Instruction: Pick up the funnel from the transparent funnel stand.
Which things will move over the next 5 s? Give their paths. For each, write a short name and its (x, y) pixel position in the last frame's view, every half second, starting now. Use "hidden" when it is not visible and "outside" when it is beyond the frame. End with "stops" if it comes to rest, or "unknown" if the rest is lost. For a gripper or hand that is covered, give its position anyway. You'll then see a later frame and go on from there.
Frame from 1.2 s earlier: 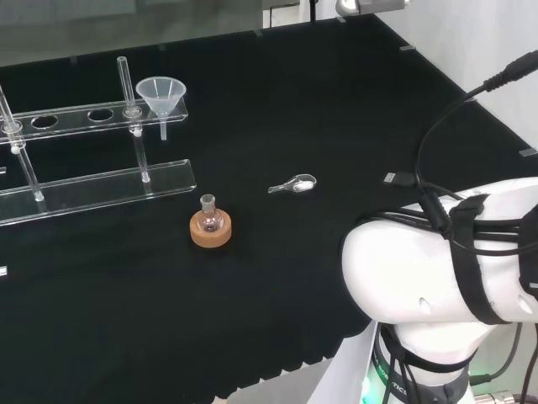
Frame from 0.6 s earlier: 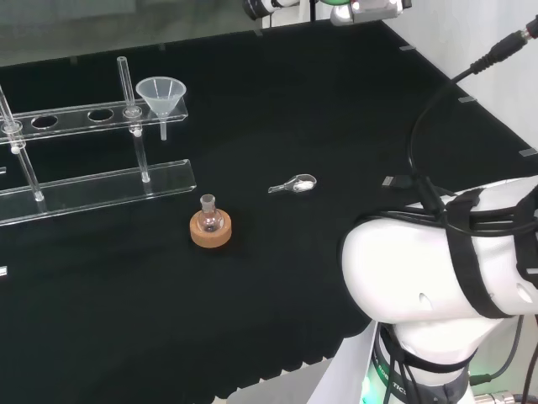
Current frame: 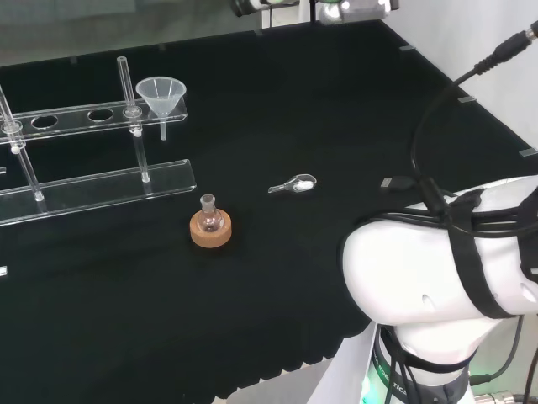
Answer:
robot's hand: outside outside (192, 10) (169, 28) (155, 7) (151, 41) (150, 64) (147, 69) (147, 78) (147, 85) (153, 92)

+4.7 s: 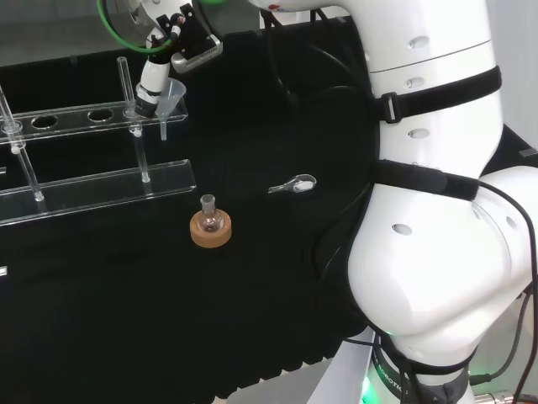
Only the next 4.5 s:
translucent plastic funnel: (161, 98) (161, 98) (161, 98) (161, 98) (161, 100) (162, 96) (162, 82) (160, 62) (156, 40) (156, 30)
robot's hand: (150, 90) (154, 93) (157, 95) (168, 99) (169, 102) (171, 99) (172, 90) (170, 73) (169, 52) (172, 46)

